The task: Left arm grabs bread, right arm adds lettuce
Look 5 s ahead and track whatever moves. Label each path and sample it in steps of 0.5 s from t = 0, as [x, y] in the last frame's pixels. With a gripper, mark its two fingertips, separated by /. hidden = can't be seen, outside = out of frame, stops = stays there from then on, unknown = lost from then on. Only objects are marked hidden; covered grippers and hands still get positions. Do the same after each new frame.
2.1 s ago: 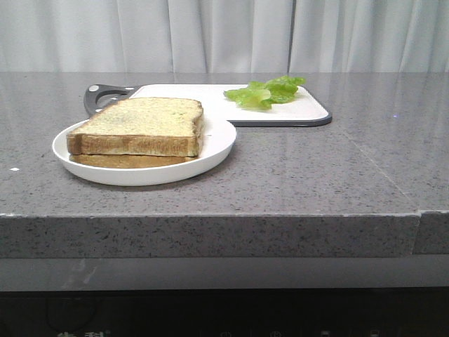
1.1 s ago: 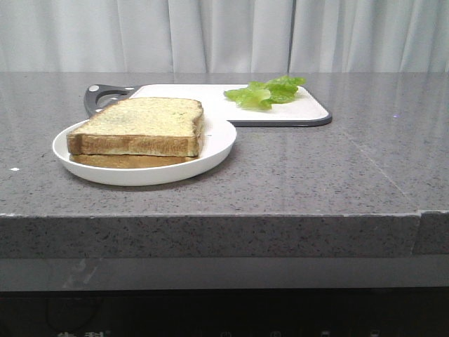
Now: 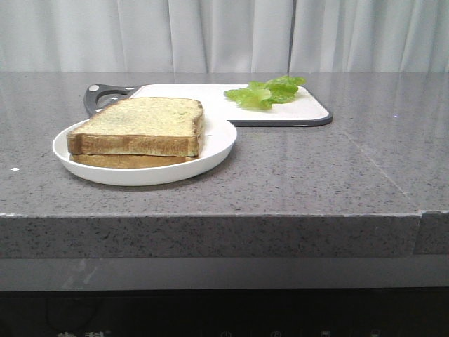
top bread slice: [138, 126] [138, 126] [138, 126] [137, 126] [137, 126] [136, 125] [136, 124] [128, 113] [100, 57] hidden hidden
robot's left gripper: outside outside outside outside [69, 104]/[108, 85] [93, 134]/[130, 118] [111, 125]/[116, 123] [106, 97]/[110, 95] [75, 5]/[79, 2] outside outside

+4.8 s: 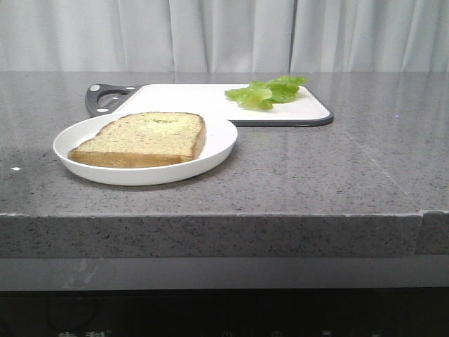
green lettuce leaf: [265, 93] [265, 93] [265, 93] [265, 93] [258, 92] [257, 83] [222, 87] [177, 97] [141, 106] [146, 116] [149, 122]
robot's right gripper: outside outside [315, 40]/[346, 58] [285, 68]/[311, 84] [269, 79]/[288, 91] [276, 74]/[278, 76] outside outside [171, 78]/[174, 81] [183, 71]/[209, 91] outside

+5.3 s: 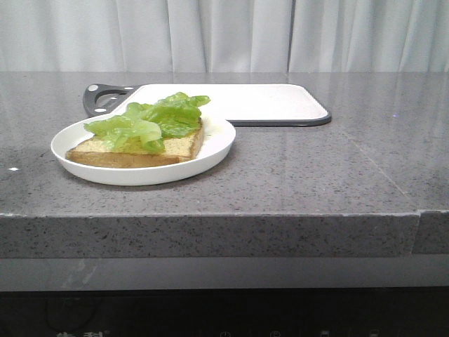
top bread slice: hidden [73, 21] [107, 65] [135, 101] [135, 102] [134, 105] stops
robot's left gripper: outside outside [94, 53]/[96, 49] [106, 101]/[114, 88] [86, 97]/[107, 67] outside outside stops

